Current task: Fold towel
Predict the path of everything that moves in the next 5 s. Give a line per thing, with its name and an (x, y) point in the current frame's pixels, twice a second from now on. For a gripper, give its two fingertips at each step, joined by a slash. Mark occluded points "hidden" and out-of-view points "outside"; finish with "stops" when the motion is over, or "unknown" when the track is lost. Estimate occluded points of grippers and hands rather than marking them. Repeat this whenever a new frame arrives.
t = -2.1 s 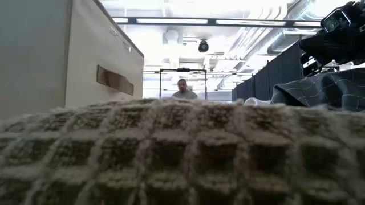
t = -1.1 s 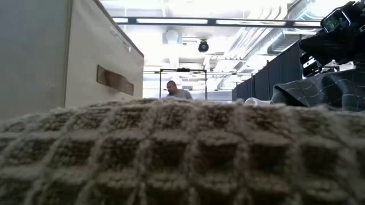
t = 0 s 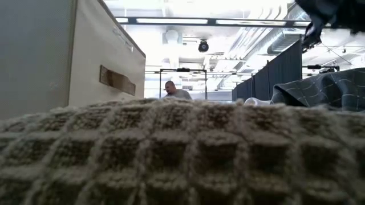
beige fabric storage box: (66, 68) (66, 68) (66, 68) (66, 68) (67, 68) (68, 68) (69, 68) (74, 67) (87, 59) (148, 57) (179, 74)
left gripper: outside outside outside outside outside (89, 36)/(108, 39) (96, 54)/(108, 56) (103, 57)/(107, 58) (116, 45)/(120, 46) (143, 37)/(147, 38) (157, 55)/(160, 56)

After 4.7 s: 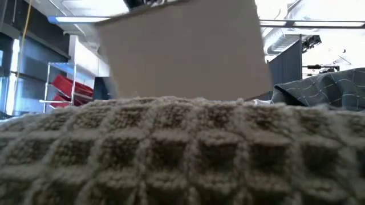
beige fabric storage box: (184, 59) (175, 84) (185, 90) (180, 91) (175, 93) (173, 93) (173, 93) (173, 93) (173, 93) (173, 94) (176, 95)
left gripper: (157, 37)/(160, 38) (157, 67)/(160, 68) (171, 79)/(174, 79) (168, 78)/(174, 78) (166, 77)/(174, 76) (161, 61)/(167, 60) (153, 36)/(156, 35) (124, 31)/(129, 30) (91, 40)/(95, 39) (107, 88)/(109, 87) (119, 88)/(122, 88)
right gripper: outside outside outside outside outside outside outside outside (240, 17)/(244, 17) (222, 59)/(225, 62) (221, 58)/(224, 61)

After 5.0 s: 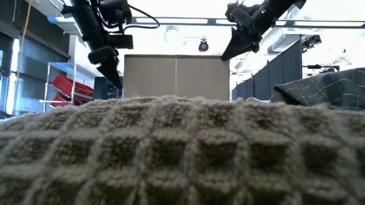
beige fabric storage box: (176, 95) (179, 95) (181, 95) stops
beige waffle-weave towel: (182, 153) (182, 153) (182, 153) (182, 153) (182, 153) (182, 153) (182, 153) (182, 153) (182, 153) (179, 153) (172, 152)
left gripper: (119, 88)/(122, 88) (124, 86)/(127, 85) (129, 84)/(132, 82) (134, 81)/(137, 79) (139, 78)/(143, 76) (121, 42)/(124, 41) (110, 40)/(115, 39) (122, 100)/(130, 96) (141, 114)/(158, 108) (127, 112)/(137, 113) (99, 86)/(103, 86)
right gripper: (221, 58)/(224, 61) (223, 59)/(225, 62) (225, 60)/(227, 63) (226, 61)/(228, 64) (228, 63)/(229, 65) (260, 23)/(263, 26) (296, 13)/(301, 15) (294, 41)/(298, 42) (311, 46)/(316, 47) (303, 44)/(307, 45) (278, 51)/(282, 52)

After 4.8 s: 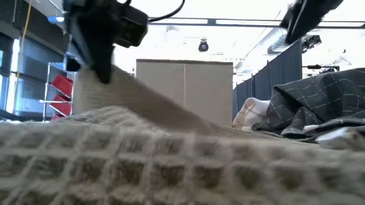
beige waffle-weave towel: (173, 153) (172, 152) (171, 152) (170, 149) (169, 136) (169, 123) (168, 115) (156, 128) (143, 140) (147, 143) (145, 144)
left gripper: (103, 83)/(108, 83) (92, 91)/(96, 91) (80, 98)/(85, 99) (71, 103)/(77, 103) (75, 94)/(80, 94) (78, 85)/(83, 85) (78, 82)/(83, 82) (47, 89)/(54, 90) (20, 76)/(31, 82) (18, 98)/(28, 107) (0, 141)/(0, 141)
right gripper: (285, 43)/(289, 44) (268, 62)/(272, 64) (252, 82)/(256, 84) (241, 96)/(246, 99) (254, 91)/(258, 93) (267, 85)/(271, 88) (278, 82)/(283, 85) (283, 90)/(296, 91) (286, 95)/(306, 92) (275, 100)/(289, 99) (260, 120)/(271, 124)

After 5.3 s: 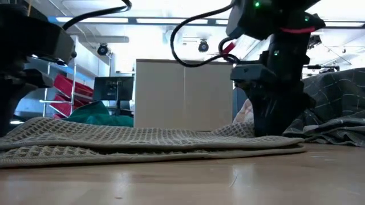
beige waffle-weave towel: (143, 145) (199, 136) (216, 129) (218, 123) (214, 128) (211, 132) (210, 132) (207, 133) (204, 134) (175, 135) (87, 136)
left gripper: (0, 147)/(0, 148) (74, 146)/(77, 149) (110, 144)/(114, 146) (133, 141)/(137, 142) (133, 141)/(137, 142) (147, 124)/(151, 124) (182, 83)/(186, 80) (177, 110)/(181, 108) (187, 115)/(191, 112) (155, 122)/(161, 120) (53, 130)/(57, 130)
right gripper: (258, 137)/(267, 138) (266, 110)/(271, 112) (228, 89)/(237, 97) (173, 69)/(188, 87) (167, 41)/(177, 67) (178, 17)/(182, 42) (212, 0)/(210, 9) (228, 0)/(226, 12) (252, 0)/(250, 7) (272, 0)/(270, 0) (274, 0)/(271, 0)

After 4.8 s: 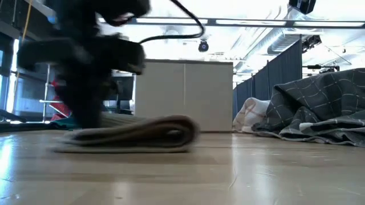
beige waffle-weave towel: (130, 136) (23, 137) (11, 137) (9, 137) (5, 129) stops
left gripper: (88, 131)/(95, 131) (0, 128)/(0, 128) outside (0, 125)/(0, 126) (0, 125)/(0, 126) outside (107, 41)/(112, 39) (109, 57)/(115, 54) (107, 69)/(112, 65) (110, 69)/(115, 65) (105, 67)/(110, 63)
right gripper: (274, 0)/(271, 0) (274, 0)/(271, 0) (271, 0)/(268, 1) (269, 0)/(266, 1) (270, 0)/(267, 0) (270, 0)/(267, 2) (272, 0)/(269, 2) (296, 0)/(292, 4) outside (339, 88)/(344, 83) (304, 114)/(315, 120)

